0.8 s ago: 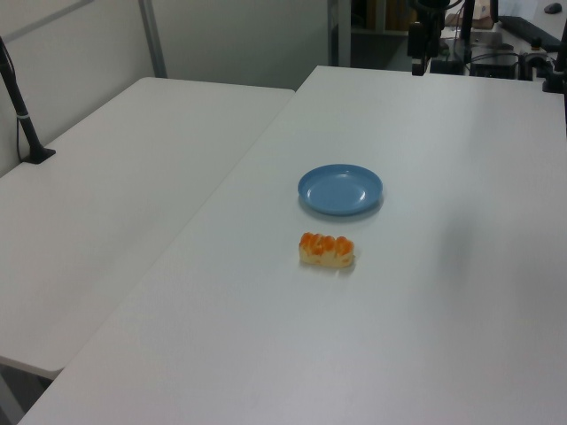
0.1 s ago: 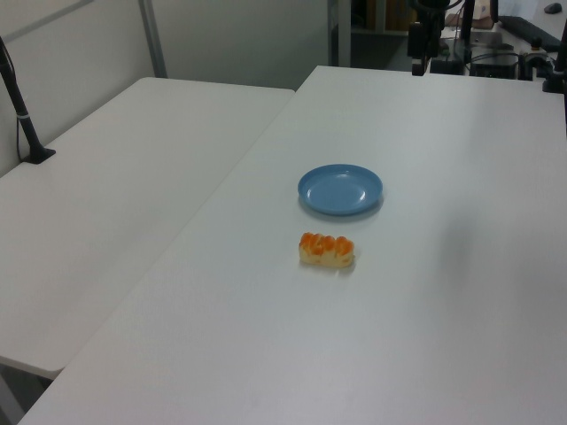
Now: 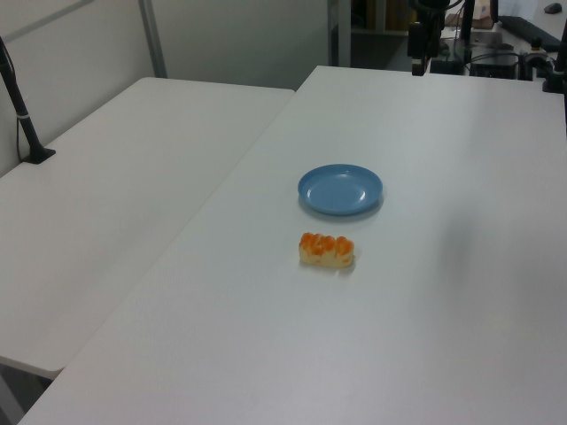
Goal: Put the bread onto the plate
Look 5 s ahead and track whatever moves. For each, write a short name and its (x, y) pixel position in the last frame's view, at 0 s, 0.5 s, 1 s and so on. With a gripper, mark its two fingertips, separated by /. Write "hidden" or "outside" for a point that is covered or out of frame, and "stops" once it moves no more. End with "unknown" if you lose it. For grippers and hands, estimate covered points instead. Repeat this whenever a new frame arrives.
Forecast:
orange-topped bread roll: (326, 251) (326, 251) (326, 251) (326, 251) (326, 251) (326, 250) (323, 246) (320, 222) (328, 174) (337, 164) (336, 180)
gripper: (431, 58)/(418, 76) (428, 61)/(415, 79) (407, 84)/(396, 103) (375, 134)/(365, 155) (350, 198)/(334, 221) (343, 241)/(327, 267) (335, 246)/(328, 259) (326, 230)/(321, 238) (335, 172)/(332, 179) (349, 163)/(346, 171) (344, 178)/(341, 188)

